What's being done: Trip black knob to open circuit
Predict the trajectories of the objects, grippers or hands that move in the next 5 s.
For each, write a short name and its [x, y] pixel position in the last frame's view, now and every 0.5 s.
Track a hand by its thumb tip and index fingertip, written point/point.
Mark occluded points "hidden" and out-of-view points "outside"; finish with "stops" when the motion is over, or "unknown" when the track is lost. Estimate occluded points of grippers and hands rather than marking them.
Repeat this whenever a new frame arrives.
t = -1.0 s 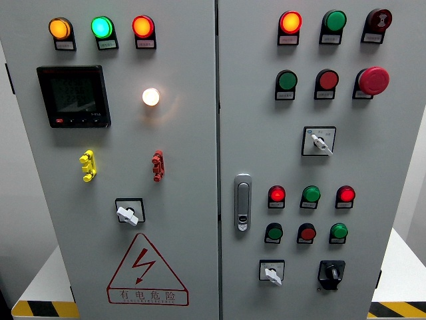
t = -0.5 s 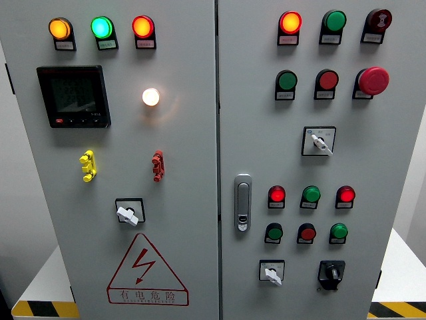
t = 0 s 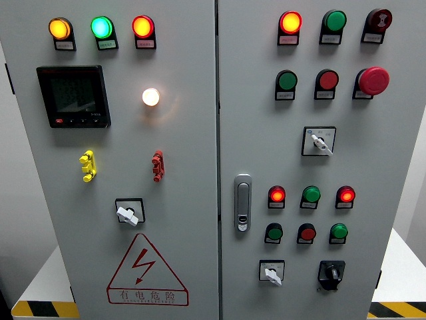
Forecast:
robot hand: outside outside outside outside outside outside outside outside outside [358, 319]/[357, 314] [351, 319]/[349, 296]

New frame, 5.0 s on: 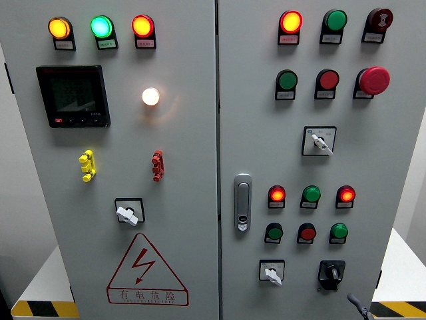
robot hand: [351, 319]/[349, 296] [346, 313]/[345, 287] [341, 312]/[339, 286] [337, 312]/[337, 286] [334, 313]/[334, 287] [331, 313]/[331, 287] [328, 313]/[329, 286] [327, 313]/[328, 286] [332, 313]/[332, 287] [342, 315]/[341, 289] [349, 319]/[347, 294]

